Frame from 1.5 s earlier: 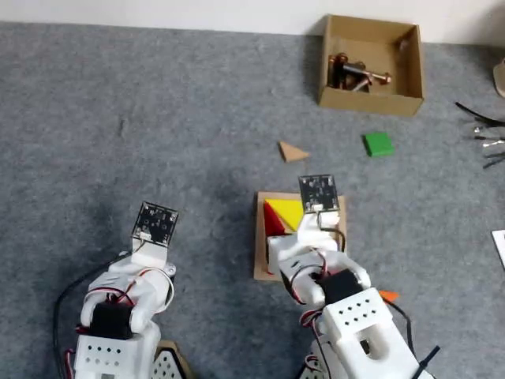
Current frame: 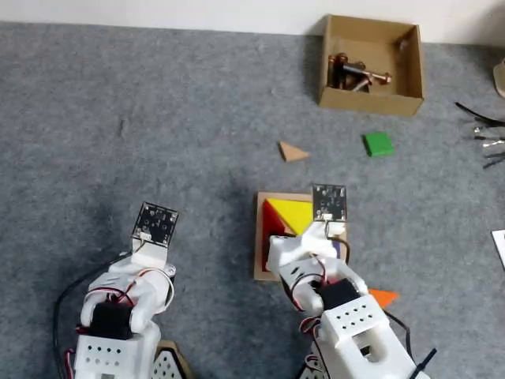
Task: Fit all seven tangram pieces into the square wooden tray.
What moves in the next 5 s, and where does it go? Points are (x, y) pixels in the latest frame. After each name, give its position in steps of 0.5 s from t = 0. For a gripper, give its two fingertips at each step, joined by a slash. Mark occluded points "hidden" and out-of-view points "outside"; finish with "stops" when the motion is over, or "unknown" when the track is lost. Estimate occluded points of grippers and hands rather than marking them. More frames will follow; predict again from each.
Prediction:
right gripper: (300, 254)/(319, 254) (320, 249)/(339, 249) (339, 244)/(359, 244) (359, 238)/(379, 239) (383, 190)/(407, 194) (384, 165)/(412, 165) (378, 159)/(407, 156) (370, 157)/(400, 150) (364, 154)/(394, 145) (360, 152)/(391, 142) (359, 153)/(389, 141)

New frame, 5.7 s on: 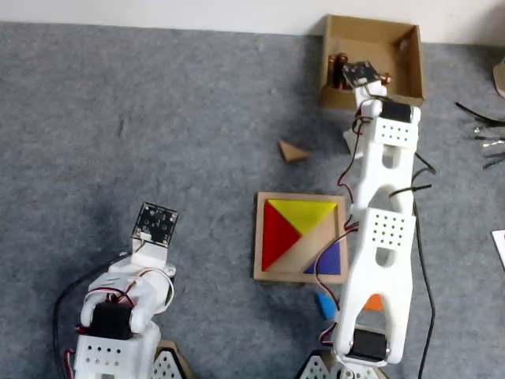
green square piece: hidden hidden (368, 161) (368, 165) (367, 168) (365, 172) (361, 182) hidden hidden (309, 242) (307, 243)
right gripper: (360, 155)/(388, 144) (363, 154)/(388, 145) (357, 163)/(380, 156) (358, 167)/(381, 160) (356, 171)/(379, 163) (354, 174)/(378, 166) (350, 183)/(373, 176) (341, 232)/(364, 222) (330, 255)/(352, 244) (300, 250)/(320, 236) (298, 252)/(318, 236)

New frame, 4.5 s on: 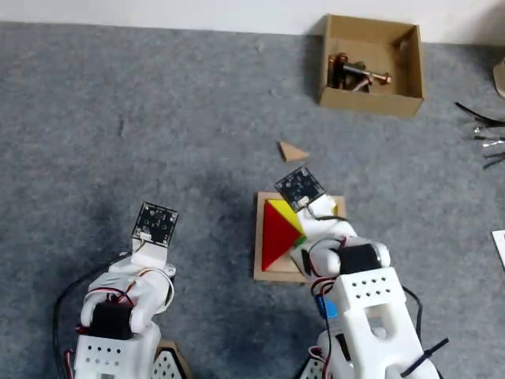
green square piece: (309, 242) (307, 243) (305, 244) (305, 247) (305, 250) (305, 252) (306, 253) hidden (308, 253) stops
right gripper: (300, 250)/(320, 236) (298, 252)/(318, 236) (297, 254)/(316, 237) (297, 256)/(315, 240) (296, 259)/(314, 242) (297, 261)/(315, 244) (297, 263)/(317, 245) (305, 260)/(326, 243) (320, 254)/(342, 240) (326, 263)/(348, 250) (325, 283)/(348, 268)

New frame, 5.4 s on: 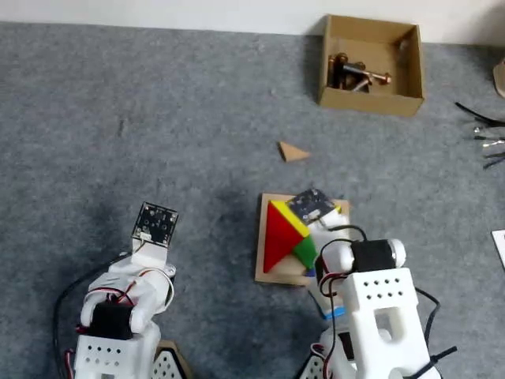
square wooden tray: (304, 241) (304, 241) (304, 240) (303, 239) (300, 237) (296, 235) (294, 234) (293, 229) stops
red large triangle: (280, 237) (280, 237) (280, 237) (279, 235) (276, 231) (273, 225) (271, 222) stops
yellow large triangle: (305, 216) (305, 216) (305, 215) (305, 214) (304, 213) (305, 211) (305, 211) (303, 207) stops
purple medium triangle: (327, 265) (327, 265) (327, 265) (327, 264) (321, 264) (313, 265) (309, 265) (310, 260) stops
green square piece: (308, 253) (308, 253) (308, 253) (308, 253) hidden hidden (295, 247) (296, 242) stops
right gripper: (325, 298)/(348, 282) (323, 311)/(348, 291) (322, 314)/(346, 293) (321, 312)/(343, 290) (321, 310)/(341, 289) (322, 307)/(341, 288) (320, 303)/(339, 284) (324, 292)/(344, 274) (327, 290)/(347, 272) (327, 300)/(349, 281) (327, 310)/(351, 290)

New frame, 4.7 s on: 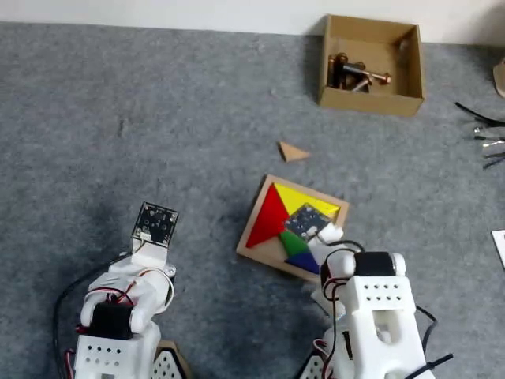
right gripper: (327, 306)/(350, 287) (327, 312)/(351, 292) (327, 315)/(352, 295) (329, 313)/(352, 295) (330, 313)/(352, 295) (329, 306)/(354, 290) (327, 304)/(353, 286) (327, 302)/(351, 283) (327, 298)/(350, 280) (338, 283)/(361, 268) (329, 298)/(353, 282)

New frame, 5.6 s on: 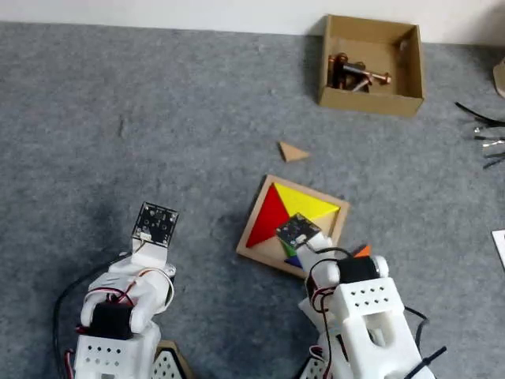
right gripper: (318, 317)/(344, 298) (318, 317)/(343, 297) (327, 308)/(351, 291) (331, 295)/(355, 279) (331, 298)/(357, 280) (333, 292)/(361, 274) (332, 294)/(361, 275) (335, 287)/(359, 269) (340, 264)/(360, 251) (342, 259)/(360, 247) (342, 258)/(361, 246)

